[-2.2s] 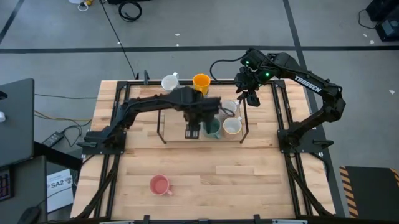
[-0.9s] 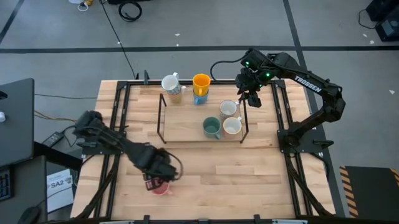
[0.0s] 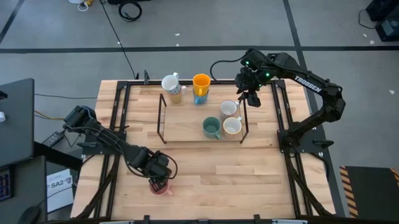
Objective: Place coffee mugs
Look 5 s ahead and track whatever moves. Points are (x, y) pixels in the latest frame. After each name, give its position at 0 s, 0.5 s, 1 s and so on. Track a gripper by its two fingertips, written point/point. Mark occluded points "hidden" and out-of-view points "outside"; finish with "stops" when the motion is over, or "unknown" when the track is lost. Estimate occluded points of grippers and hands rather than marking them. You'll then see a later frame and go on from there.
pink mug: (160, 185) (161, 185) (182, 178) (200, 132) (202, 103) (203, 108) stops
robot's left gripper: (154, 174)/(157, 180) (160, 176)/(160, 178) (175, 171)/(176, 171) (197, 120)/(197, 121) (193, 95)/(193, 95) (197, 103)/(197, 103) (198, 106)/(199, 106) (198, 105)/(199, 105) stops

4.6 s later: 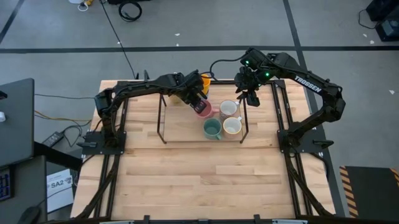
robot's left gripper: (200, 103)/(200, 103) (200, 103)/(200, 103) (199, 101)/(201, 104) (201, 99)/(203, 102) (189, 108)/(191, 111) (192, 107)/(194, 111) (196, 107)/(198, 110) (195, 105)/(197, 109) stops
robot's right gripper: (237, 100)/(236, 94) (237, 100)/(236, 94) (237, 100)/(236, 94) (237, 100)/(236, 94) (227, 96)/(226, 90) (217, 97)/(217, 92) (214, 100)/(213, 95) (215, 97)/(214, 92) (215, 101)/(214, 95) (214, 103)/(214, 98) (216, 105)/(216, 100)

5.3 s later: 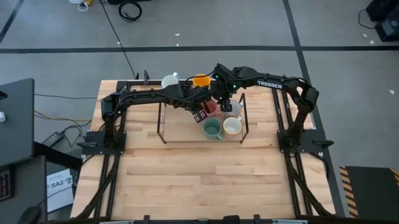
yellow mug: (201, 85) (201, 85) (201, 85) (201, 85) (201, 85) (201, 85) (201, 84) (202, 83) (200, 83) (195, 92) (190, 100)
robot's left gripper: (197, 103)/(199, 106) (194, 101)/(196, 105) (184, 88)/(186, 92) (176, 83)/(177, 87) (179, 79)/(181, 82) (180, 80)/(181, 83) (181, 81)/(182, 84) (181, 81)/(182, 84) (181, 81)/(182, 84) (181, 81)/(182, 84) (172, 71)/(173, 75)
robot's right gripper: (216, 105)/(216, 100) (215, 101)/(215, 96) (213, 87)/(214, 82) (207, 84)/(207, 78) (205, 87)/(204, 81) (204, 89)/(203, 83) (204, 89)/(203, 85) (204, 88)/(204, 87) (203, 86)/(203, 85) (201, 82)/(201, 81) (195, 97)/(194, 95)

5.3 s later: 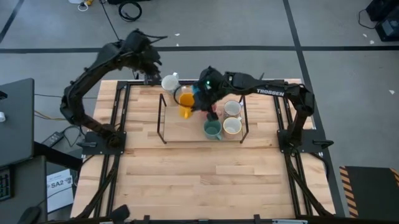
yellow mug: (186, 105) (189, 112) (192, 119) (194, 121) (194, 122) stops
robot's left gripper: (158, 69)/(160, 73) (153, 86)/(154, 89) (152, 89)/(154, 92) (155, 90)/(157, 93) stops
robot's right gripper: (191, 111)/(191, 110) (192, 121)/(191, 120) (195, 126)/(194, 125) (196, 129)/(196, 128) (197, 129)/(196, 128) (197, 130)/(196, 127) (197, 133)/(195, 128) (192, 124)/(191, 118) (194, 125)/(193, 120) (193, 126)/(192, 121) (194, 129)/(192, 124)

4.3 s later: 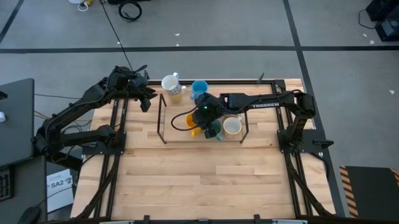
robot's right gripper: (194, 127)/(193, 122) (194, 128)/(192, 123) (194, 131)/(192, 126) (190, 124)/(188, 118) (191, 88)/(191, 82) (206, 74)/(207, 70) (204, 77)/(206, 73) (201, 71)/(203, 67) (200, 78)/(202, 75) (201, 82)/(203, 78) (203, 84)/(205, 81)

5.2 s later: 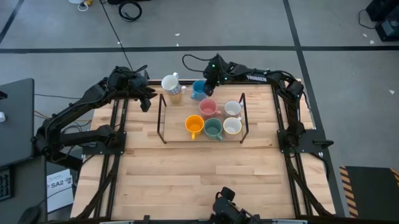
blue mug: (199, 90) (199, 89) (198, 88) (195, 91) (190, 98) (191, 103) (192, 101) (193, 100) (193, 104) stops
robot's right gripper: (204, 86)/(206, 83) (204, 86)/(205, 84) (203, 85)/(203, 84) (197, 80)/(197, 79) (190, 89)/(190, 88) (192, 95)/(192, 94) (194, 92)/(195, 91) (192, 88)/(192, 87) (192, 97)/(192, 96) stops

